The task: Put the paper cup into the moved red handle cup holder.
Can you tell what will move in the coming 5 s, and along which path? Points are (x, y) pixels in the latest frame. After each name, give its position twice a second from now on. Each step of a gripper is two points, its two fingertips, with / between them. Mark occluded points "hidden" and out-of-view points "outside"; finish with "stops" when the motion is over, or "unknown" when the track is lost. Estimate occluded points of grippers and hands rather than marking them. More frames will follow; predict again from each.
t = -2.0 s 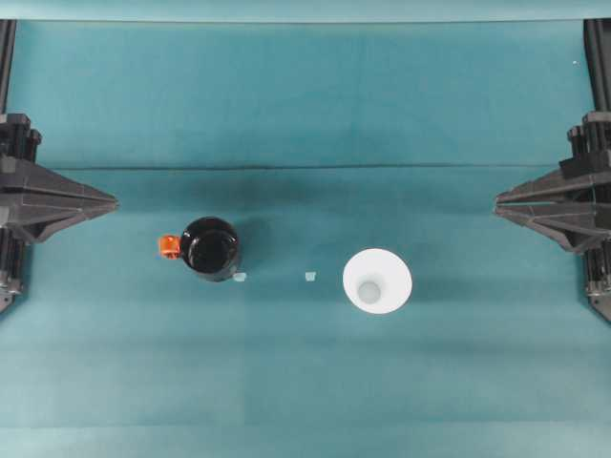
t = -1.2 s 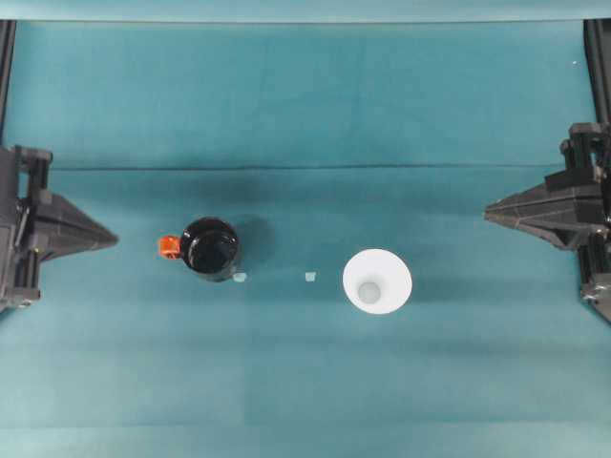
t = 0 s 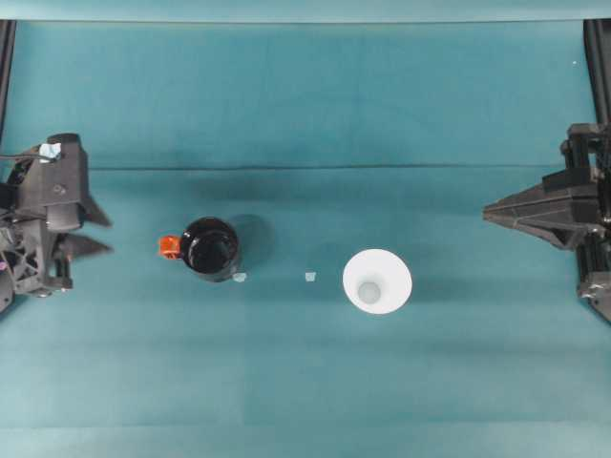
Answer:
black cup holder with red handle: (207, 249) (207, 249) (207, 249) (207, 249) (207, 249) (207, 249) (208, 248) (211, 237) (207, 225) (253, 222) (277, 237)
robot's left gripper: (119, 218)/(120, 256) (141, 207)/(144, 269) (175, 217)/(175, 277) (183, 222)/(184, 280) (185, 222)/(185, 280) (184, 225)/(184, 277) (182, 244)/(182, 260) (186, 234)/(186, 251) (167, 218)/(167, 237) (227, 215)/(228, 233) (258, 233)/(257, 251)

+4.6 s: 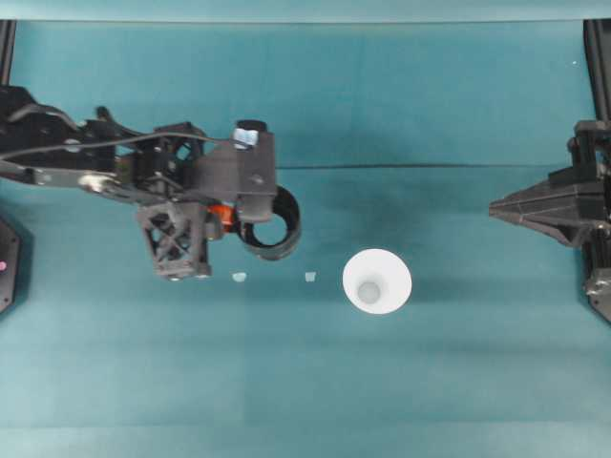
black cup holder with red handle: (264, 222) (280, 241) (293, 254) (300, 259) (301, 260) stops
robot's left gripper: (233, 216)/(234, 234) (258, 239)/(257, 257) (268, 246)/(268, 263) (272, 252)/(271, 269) (277, 252)/(276, 269) (272, 254)/(272, 271) (276, 254)/(276, 271) (277, 236)/(275, 291) (262, 235)/(259, 292) (203, 223)/(196, 287) (190, 219)/(184, 284)
robot's right gripper: (497, 207)/(497, 207) (498, 206)/(498, 206) (499, 205)/(499, 204) (500, 204)/(500, 204) (500, 204)/(500, 204) (500, 204)/(500, 204) (500, 204)/(500, 204) (500, 204)/(500, 204) (499, 206)/(499, 206) (503, 204)/(503, 204) (517, 186)/(519, 169)

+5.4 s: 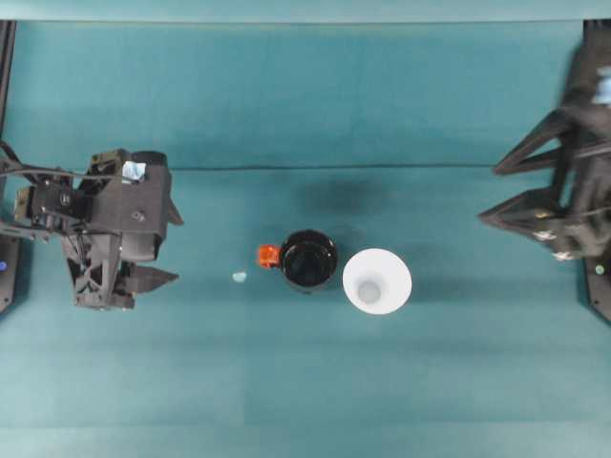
white paper cup: (377, 281) (377, 281) (377, 281) (377, 281) (377, 281) (379, 279) (390, 266) (401, 254) (338, 227) (305, 241) (304, 250)
robot's right gripper: (477, 226)/(500, 160) (421, 241)/(448, 177) (378, 281)/(402, 220) (373, 286)/(397, 229) (379, 269)/(389, 246) (381, 264)/(381, 264) (394, 254)/(394, 254) (405, 230)/(405, 230) (337, 200)/(337, 200) (311, 216)/(311, 216) (308, 228)/(308, 228)

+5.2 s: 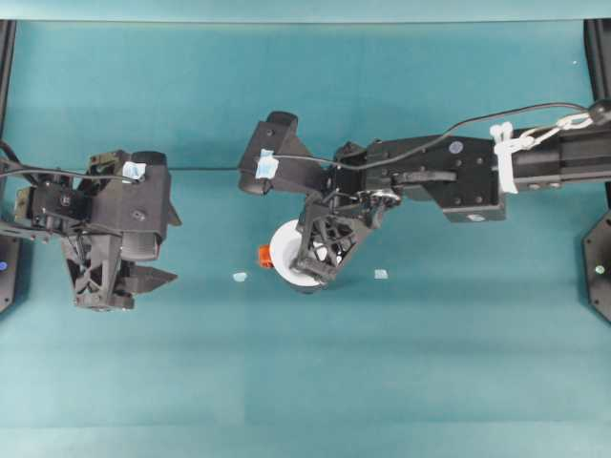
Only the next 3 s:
robot's right gripper: (309, 231)/(309, 231) (311, 235)/(311, 235) (309, 242)/(313, 232) (299, 268)/(319, 216) (303, 258)/(323, 204) (319, 248)/(337, 189) (334, 244)/(349, 182)

